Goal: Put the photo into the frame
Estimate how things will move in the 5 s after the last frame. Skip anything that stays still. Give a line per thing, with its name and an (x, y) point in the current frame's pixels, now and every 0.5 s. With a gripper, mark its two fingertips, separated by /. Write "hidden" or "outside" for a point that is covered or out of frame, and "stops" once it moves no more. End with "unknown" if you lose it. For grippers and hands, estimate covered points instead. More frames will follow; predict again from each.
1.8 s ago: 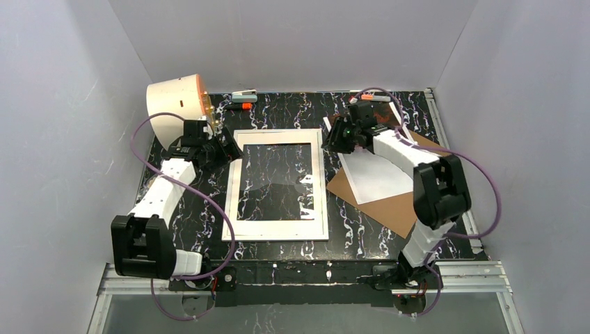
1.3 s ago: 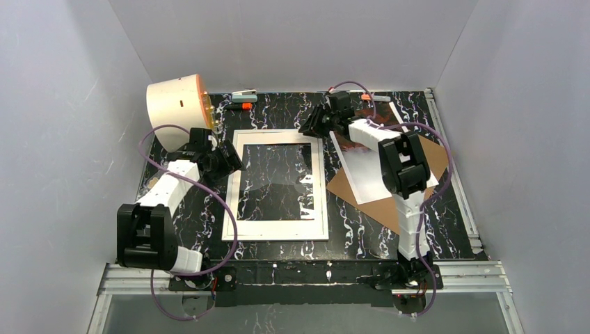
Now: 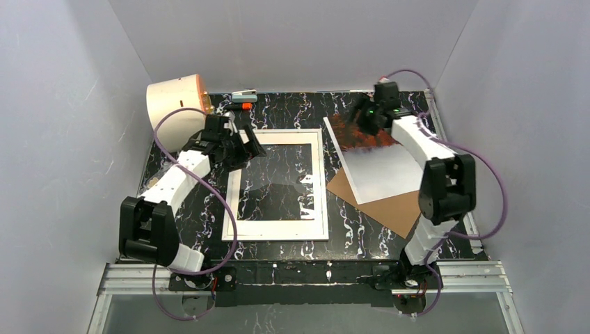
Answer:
robot's left gripper: (247, 165)/(267, 154) (298, 174)/(319, 168) (336, 190)/(356, 185) (349, 186)/(363, 183) (348, 181)/(364, 179) (339, 167)/(360, 163) (340, 159)/(359, 151) (346, 161)/(359, 148) (348, 163)/(359, 148) (350, 176)/(362, 162) (355, 187)/(368, 173)
robot's right gripper: (344, 122)/(359, 130) (383, 168)/(404, 180) (380, 182)/(395, 192) (368, 174)/(378, 183) (374, 162)/(391, 174) stops

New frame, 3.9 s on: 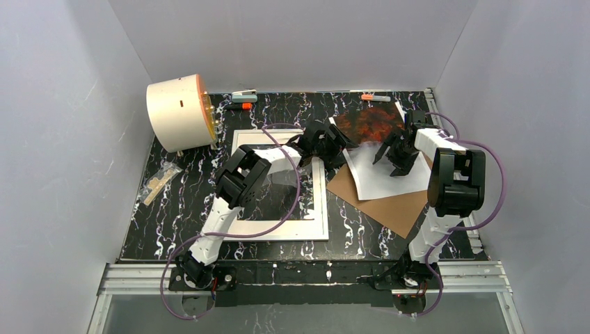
robot's left gripper: (347, 162)/(358, 147) (350, 174)/(362, 160) (354, 185)/(367, 171) (357, 193)/(371, 179) (351, 195)/(367, 183) (338, 188)/(357, 179) (331, 166)/(350, 159) (339, 168)/(357, 158) (343, 164)/(358, 152) (348, 160)/(359, 146) (345, 163)/(355, 148)
robot's right gripper: (373, 166)/(389, 177) (373, 166)/(389, 177) (374, 166)/(389, 178) (372, 165)/(384, 177) (352, 170)/(362, 183) (351, 175)/(363, 187) (362, 159)/(377, 169) (360, 158)/(376, 168) (360, 160)/(375, 170) (354, 159)/(368, 170) (347, 160)/(358, 173)

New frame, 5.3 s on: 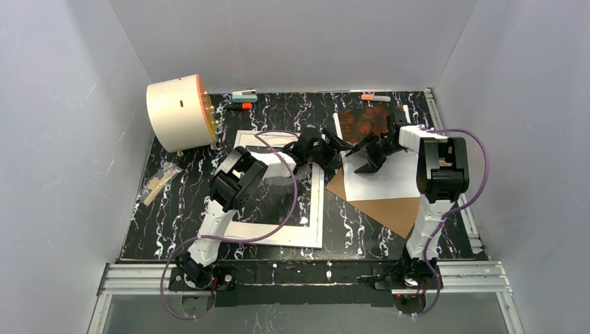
robot's left gripper: (344, 164)/(354, 149) (341, 167)/(352, 152) (338, 168)/(351, 155) (335, 165)/(349, 157) (344, 179)/(359, 176) (337, 179)/(353, 177) (342, 184)/(359, 186) (359, 186)/(375, 189) (348, 190)/(363, 194) (334, 191)/(349, 196) (357, 173)/(374, 175)
robot's right gripper: (345, 160)/(355, 175) (344, 161)/(353, 175) (345, 162)/(352, 176) (346, 161)/(357, 173) (406, 147)/(425, 160) (426, 173)/(445, 188) (417, 179)/(433, 196) (404, 178)/(417, 195) (409, 178)/(422, 195) (413, 188)/(427, 206) (416, 194)/(428, 213)

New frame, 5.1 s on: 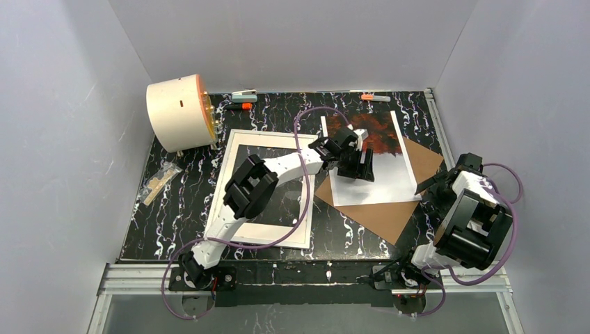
photo print: (368, 156) (368, 156) (368, 156) (367, 156) (367, 156) (367, 156) (363, 155) (377, 147) (377, 141) (371, 135) (365, 130)
robot's left gripper: (357, 177)/(373, 180) (354, 177)/(370, 181) (354, 177)/(369, 181) (354, 177)/(370, 181) (354, 177)/(370, 181) (354, 177)/(370, 181) (355, 178)/(370, 181) (341, 172)/(360, 172) (311, 149)/(336, 140) (316, 146)/(334, 128) (316, 120)/(338, 131)
robot's right gripper: (418, 195)/(430, 213) (413, 189)/(421, 202) (416, 185)/(425, 199) (415, 185)/(425, 199) (415, 185)/(422, 195) (410, 187)/(415, 196) (401, 179)/(404, 184) (404, 170)/(404, 170) (422, 121)/(422, 121) (405, 115)/(405, 115) (390, 118)/(390, 118)

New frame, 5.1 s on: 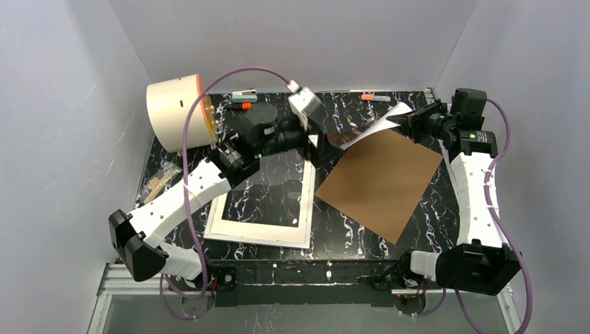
photo print: (365, 130) (362, 131) (359, 130) (356, 131) (357, 132) (358, 115) (343, 101) (328, 86) (313, 77) (311, 74) (320, 77)
robot's left gripper: (326, 129)/(344, 150) (322, 146)/(339, 172) (325, 137)/(343, 159) (332, 141)/(338, 147) (336, 136)/(337, 137) (330, 101)/(331, 102) (313, 75)/(314, 75) (304, 75)/(305, 76) (296, 79)/(297, 80) (274, 77)/(275, 79) (277, 70)/(278, 72)
robot's right gripper: (388, 118)/(388, 118) (386, 112)/(386, 112) (387, 103)/(387, 103) (390, 98)/(390, 98) (394, 83)/(389, 105) (415, 49)/(415, 76) (427, 37)/(441, 51) (445, 19)/(466, 29) (398, 57)/(416, 53) (355, 93)/(367, 80) (355, 96)/(365, 83)

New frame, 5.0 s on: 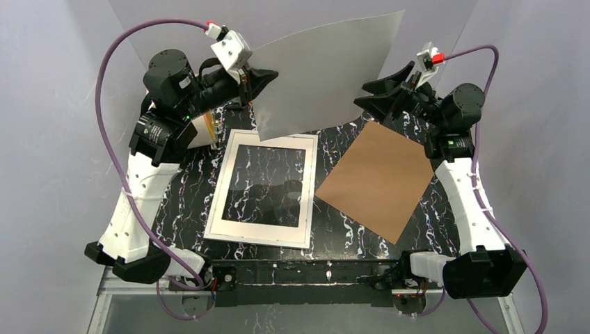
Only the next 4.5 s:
photo print: (321, 77) (313, 64) (310, 66) (311, 69) (312, 73) (314, 85) (315, 96) (289, 152) (276, 165) (269, 150)
robot's left gripper: (277, 70)/(278, 71) (270, 60)/(271, 61) (272, 68)/(273, 69) (270, 69)/(271, 71) (258, 55)/(260, 56) (268, 57)/(270, 58) (245, 69)/(276, 86) (208, 122)/(242, 123) (199, 164)/(222, 158) (206, 183)/(222, 175)
robot's right gripper: (355, 97)/(363, 84) (354, 103)/(361, 89) (364, 78)/(385, 64) (361, 80)/(381, 62) (357, 97)/(359, 91) (355, 91)/(356, 87) (355, 92)/(355, 92) (310, 145)/(310, 145) (290, 146)/(290, 146) (274, 133)/(274, 133)

